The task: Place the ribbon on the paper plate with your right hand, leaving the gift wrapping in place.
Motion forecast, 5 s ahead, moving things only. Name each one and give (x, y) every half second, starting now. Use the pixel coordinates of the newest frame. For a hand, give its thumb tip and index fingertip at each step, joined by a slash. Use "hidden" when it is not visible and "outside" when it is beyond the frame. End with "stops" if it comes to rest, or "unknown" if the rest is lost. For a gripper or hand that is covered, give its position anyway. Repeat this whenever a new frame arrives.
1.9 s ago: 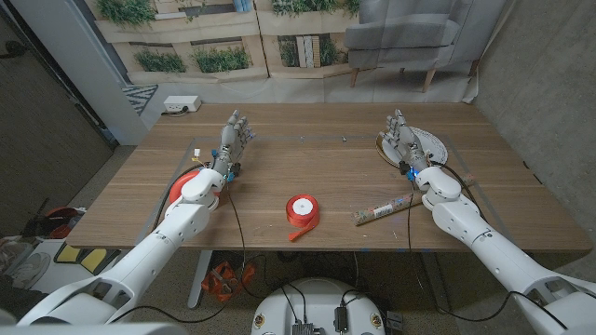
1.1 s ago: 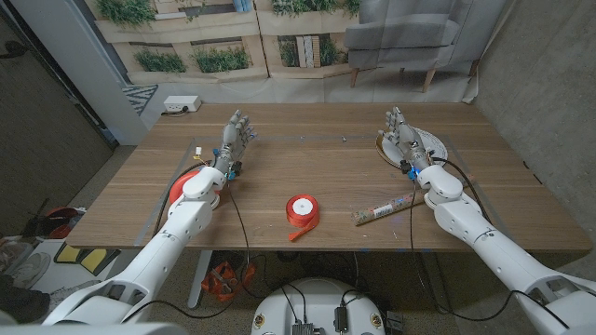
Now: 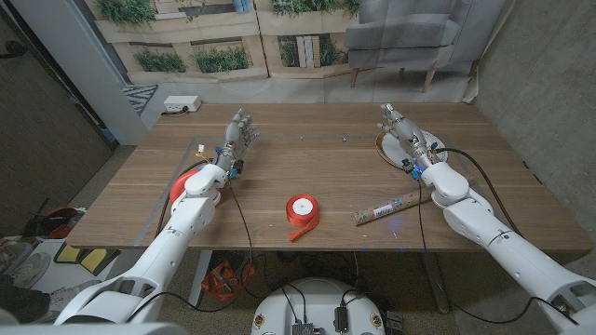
right robot hand: (382, 105)/(386, 104) (380, 104)/(378, 101) (376, 102)/(373, 98) (368, 102)/(365, 95) (359, 102)/(356, 93) (350, 105)/(347, 93) (343, 108)/(340, 94) (335, 112)/(332, 96) (325, 121)/(322, 102) (316, 131)/(314, 109) (309, 141)/(307, 117)

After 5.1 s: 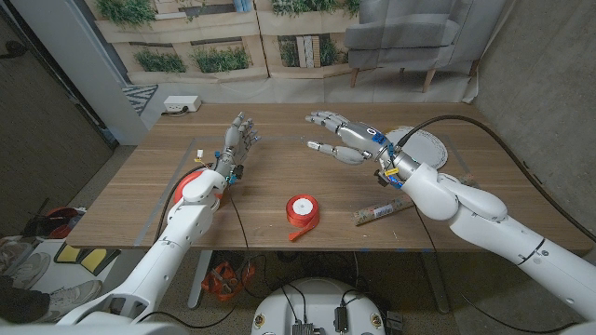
right robot hand: (307, 143)/(305, 118) (302, 153)/(299, 125) (297, 161)/(292, 132) (292, 167)/(288, 138) (289, 173)/(284, 144) (288, 180)/(283, 151) (288, 187)/(282, 158) (288, 194)/(280, 165) (288, 200)/(280, 170) (287, 204)/(279, 174) (287, 208)/(280, 179)

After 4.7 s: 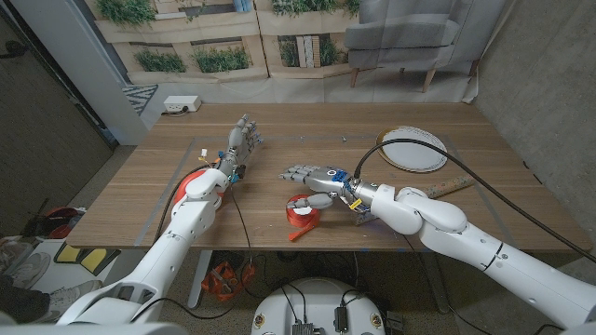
red ribbon spool: (302, 211) (302, 211) (302, 211) (302, 211) (302, 211) (302, 212) (305, 213) (309, 213) (309, 209) (309, 202) (308, 194)
right robot hand: (287, 205)/(279, 176) (288, 210)/(280, 181) (288, 215)/(280, 186) (290, 221)/(281, 190) (293, 225)/(283, 193) (297, 228)/(285, 195) (300, 228)/(289, 198) (303, 228)/(293, 200) (304, 223)/(295, 196) (303, 217)/(295, 189) (302, 210)/(294, 182)

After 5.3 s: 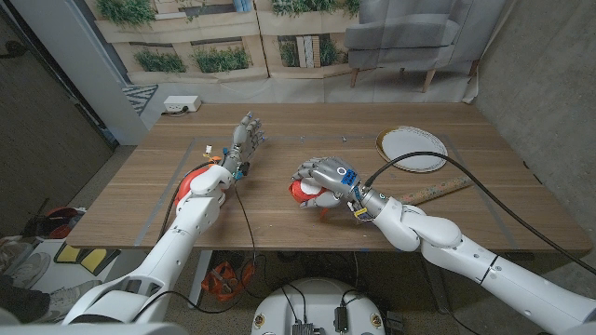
red ribbon spool: (306, 190) (307, 180) (307, 171) (309, 164) (310, 158) (312, 150) (318, 141) (325, 136) (334, 130) (344, 125) (353, 122)
right robot hand: (300, 206)/(292, 178) (300, 195)/(293, 167) (301, 186)/(294, 158) (302, 179)/(295, 151) (303, 173)/(296, 145) (304, 164)/(299, 136) (308, 155)/(304, 128) (316, 150)/(314, 122) (325, 143)/(324, 116) (334, 138)/(334, 111) (342, 134)/(343, 108)

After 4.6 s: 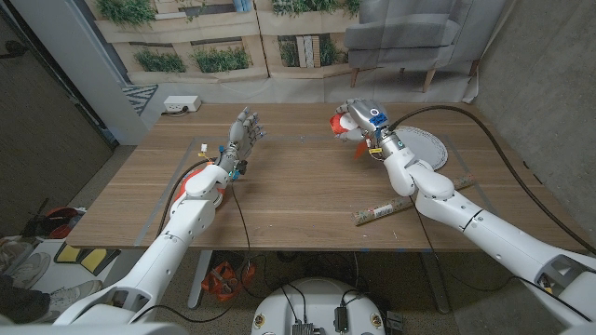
red ribbon spool: (346, 124) (354, 121) (362, 119) (371, 119) (379, 118) (387, 119) (393, 122) (397, 126) (401, 131) (402, 137) (403, 140)
right robot hand: (335, 137)/(336, 110) (343, 134)/(345, 107) (351, 130)/(354, 105) (359, 130)/(363, 105) (367, 129)/(372, 104) (374, 129)/(381, 105) (380, 131)/(388, 108) (384, 134)/(393, 112) (388, 139)/(396, 118) (390, 143)/(398, 124) (391, 146)/(400, 127)

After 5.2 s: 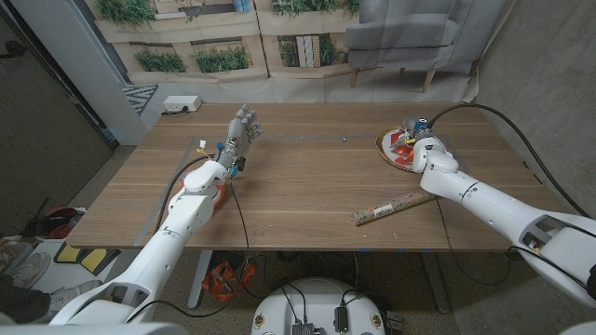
right robot hand: (392, 147)/(400, 128) (391, 146)/(400, 128) (389, 144)/(399, 123) (387, 141)/(397, 119) (385, 139)/(396, 114) (381, 130)/(394, 110) (378, 122)/(393, 106) (377, 115)/(391, 101) (376, 111)/(390, 97) (375, 106)/(389, 94) (375, 101)/(389, 89)

